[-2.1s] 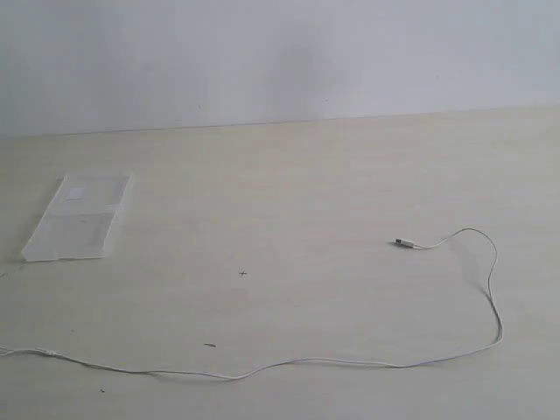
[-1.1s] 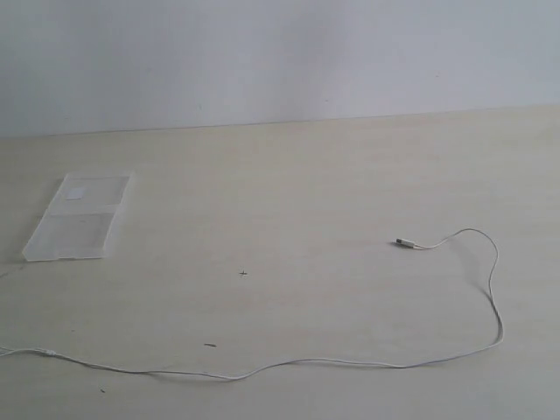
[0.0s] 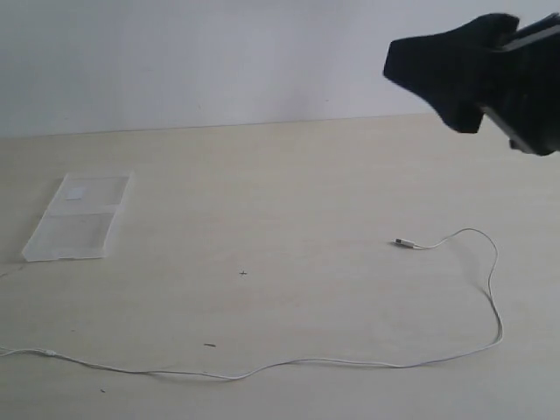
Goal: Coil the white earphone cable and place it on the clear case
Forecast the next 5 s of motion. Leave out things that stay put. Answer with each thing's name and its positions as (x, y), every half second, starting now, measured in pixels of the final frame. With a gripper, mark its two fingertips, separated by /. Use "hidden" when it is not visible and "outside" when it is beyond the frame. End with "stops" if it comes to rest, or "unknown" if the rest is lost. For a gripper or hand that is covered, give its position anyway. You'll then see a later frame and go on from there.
white earphone cable: (297, 350) (297, 350) (297, 350) (297, 350) (297, 350) (297, 350) (297, 350) (297, 350) (293, 345) (272, 318) (230, 267)
robot's right gripper: (385, 60)/(440, 68) (317, 165)/(371, 165) (296, 208)/(318, 204) (287, 231)/(287, 231) (182, 314)/(183, 314) (81, 393)/(108, 360) (134, 398)/(162, 356) (143, 395)/(172, 353) (155, 375)/(160, 369) (105, 304)/(107, 303) (43, 148)/(45, 147)

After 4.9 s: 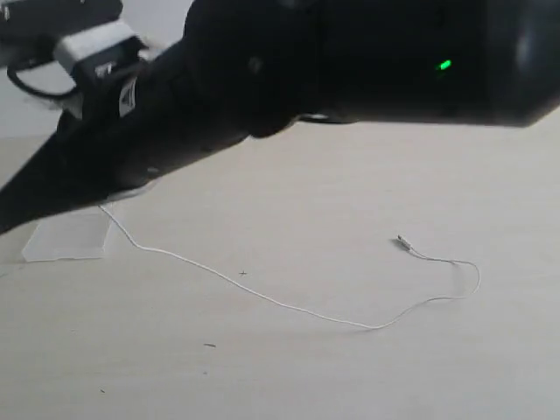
white earphone cable: (254, 282) (159, 216) (164, 186) (173, 178) (182, 171) (196, 173) (211, 178) (193, 193) (174, 203) (188, 208) (190, 203)
robot's right gripper: (55, 188)/(57, 187) outside outside stops

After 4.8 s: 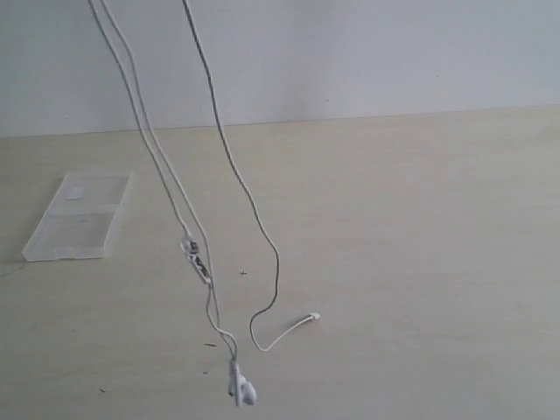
white earphone cable: (201, 210) (174, 192) (165, 199) (153, 244) (158, 262) (205, 255) (191, 249) (145, 268) (131, 280) (126, 283) (134, 280)

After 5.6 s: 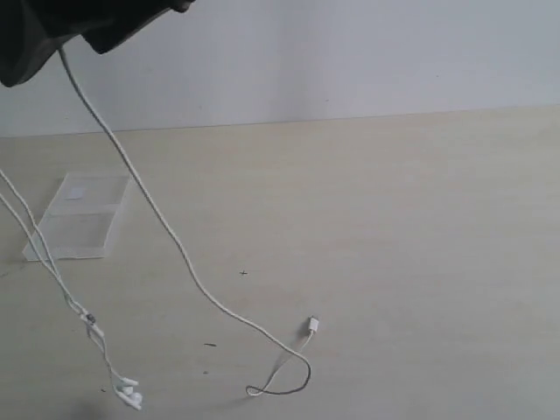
white earphone cable: (144, 276) (152, 265) (160, 254) (160, 243) (125, 231) (166, 224) (177, 216) (192, 221) (167, 221) (168, 220) (165, 215)
robot's left gripper: outside outside outside outside outside outside outside outside outside outside/(15, 47) (51, 3)/(26, 51)
robot's right gripper: outside/(79, 31) (30, 87)/(120, 58) (57, 42)/(82, 35) outside stops

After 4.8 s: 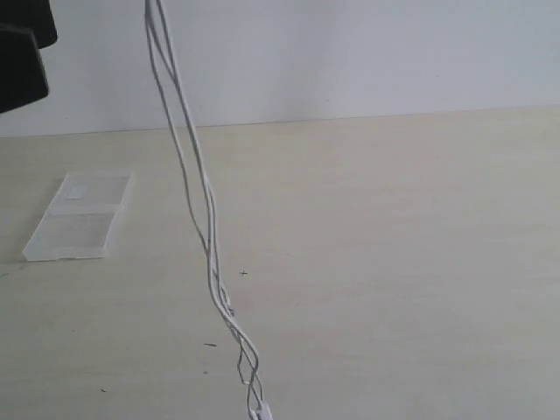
white earphone cable: (207, 223) (103, 203) (142, 212) (167, 218) (108, 205) (137, 215) (112, 194) (118, 186) (135, 197) (137, 195) (114, 193)
robot's left gripper: (55, 19)/(32, 72) outside/(21, 36) (80, 0)/(64, 27) (174, 59)/(167, 114) (188, 86)/(188, 111) (189, 100)/(193, 143) (190, 112)/(192, 130) (189, 120)/(191, 133) (188, 123)/(189, 128) (185, 116)/(192, 140) (177, 139)/(177, 140)

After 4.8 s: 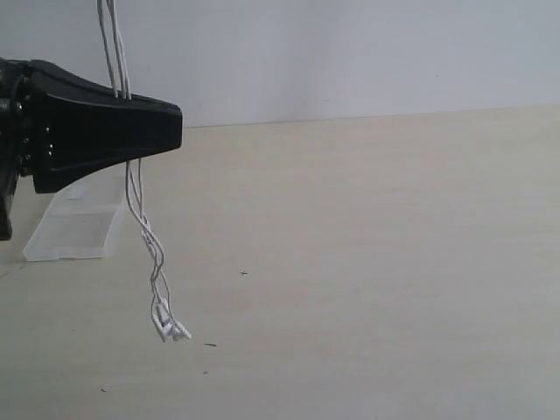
white earphone cable: (135, 179) (83, 214) (53, 201) (74, 190) (96, 179) (44, 188) (92, 201) (92, 205) (48, 179) (57, 184) (79, 206)
robot's left gripper: (187, 128)/(188, 130) (97, 85)/(97, 86) (61, 67)/(61, 67) (25, 27)/(25, 27) (18, 19)/(18, 20) (16, 18)/(17, 18) (16, 18)/(17, 18) outside outside outside outside
robot's right gripper: outside outside outside outside (257, 165)/(259, 164) (220, 227)/(291, 181) (180, 237)/(248, 177) (100, 156)/(181, 108) (41, 182)/(147, 131) outside/(84, 134) outside/(78, 111)

